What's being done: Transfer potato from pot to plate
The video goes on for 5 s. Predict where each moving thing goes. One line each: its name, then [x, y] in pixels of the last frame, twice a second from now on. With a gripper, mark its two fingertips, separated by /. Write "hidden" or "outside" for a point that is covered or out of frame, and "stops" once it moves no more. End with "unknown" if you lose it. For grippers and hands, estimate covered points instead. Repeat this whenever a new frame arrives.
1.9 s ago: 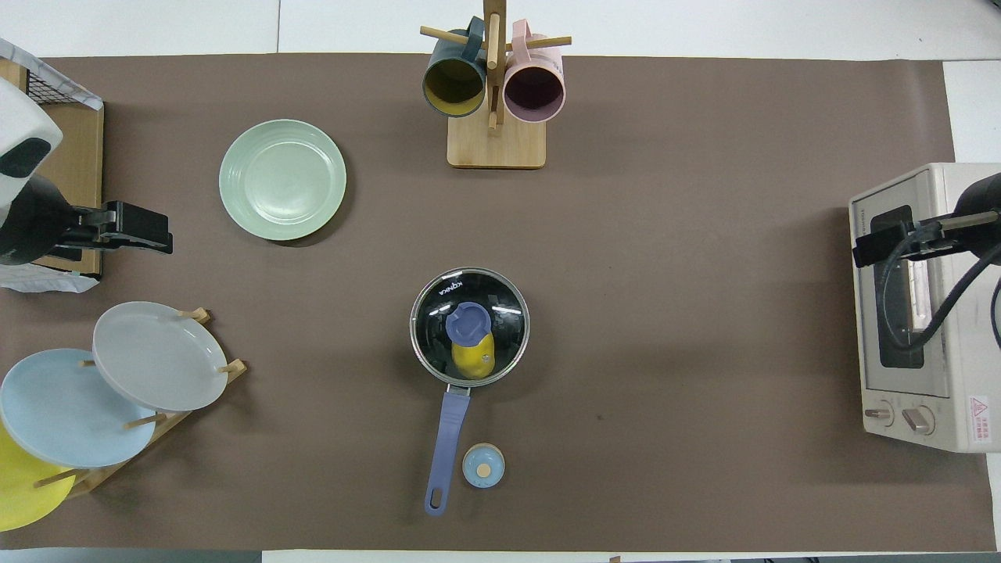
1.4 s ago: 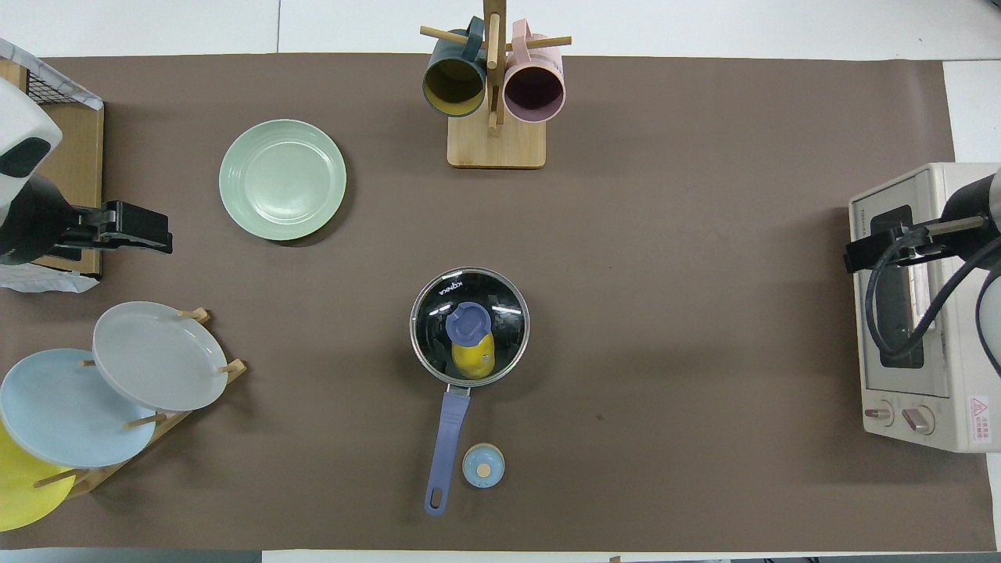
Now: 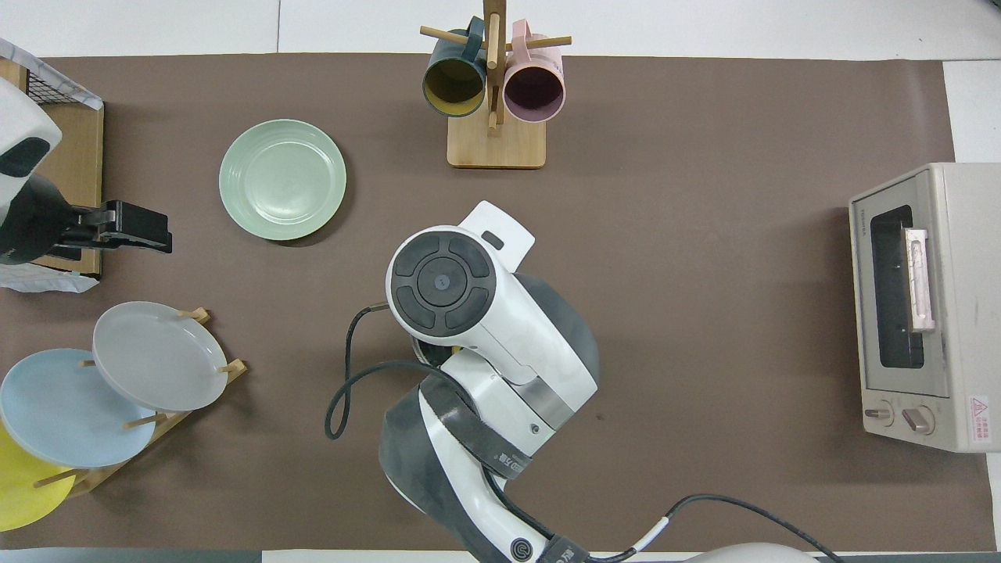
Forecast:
glass lid with blue knob: [469, 325] [469, 325] [469, 325] [469, 325] [477, 316] [520, 277] [617, 233] [724, 243] [736, 275] stops
robot's left gripper: [163, 241]/[77, 248] [164, 241]/[78, 248] [164, 241]/[78, 248] [163, 241]/[77, 248] [162, 240]/[76, 247] [163, 240]/[76, 247] [193, 243]/[107, 247] [406, 259]/[328, 270] [516, 316]/[456, 322] [510, 325]/[451, 331] [505, 340]/[448, 345]
robot's right gripper: [496, 293]/[429, 302] [490, 316]/[428, 327] [496, 319]/[437, 331] [493, 320]/[444, 329] [491, 316]/[449, 324] [547, 259]/[502, 270] [693, 209]/[649, 225] [760, 236]/[722, 252] [763, 264]/[726, 279] [769, 271]/[729, 286] [820, 241]/[758, 263]

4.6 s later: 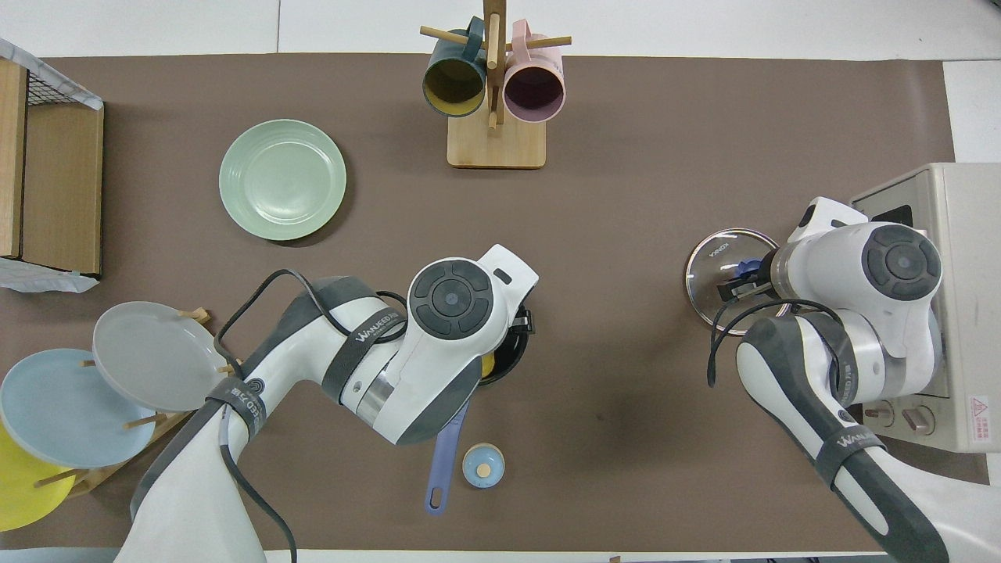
yellow potato: [472, 347] [472, 347] [472, 347] [472, 345] [464, 335] [393, 276] [289, 206] [275, 190] [285, 192] stops
robot's left gripper: [509, 329]/[450, 335] [505, 340]/[448, 345] [504, 342]/[447, 347] [499, 342]/[452, 347] [486, 333]/[450, 337] [412, 259]/[368, 268] [272, 178]/[231, 182] [295, 185]/[261, 186] [296, 176]/[244, 176] [168, 166]/[90, 170] [114, 255]/[22, 259]
robot's right gripper: [773, 269]/[727, 286] [838, 235]/[773, 257] [935, 245]/[852, 262] [934, 252]/[850, 267] [945, 251]/[860, 264] [944, 251]/[860, 263] [946, 249]/[862, 262] [947, 249]/[862, 262] [948, 253]/[864, 265] [940, 255]/[857, 267] [934, 254]/[852, 266]

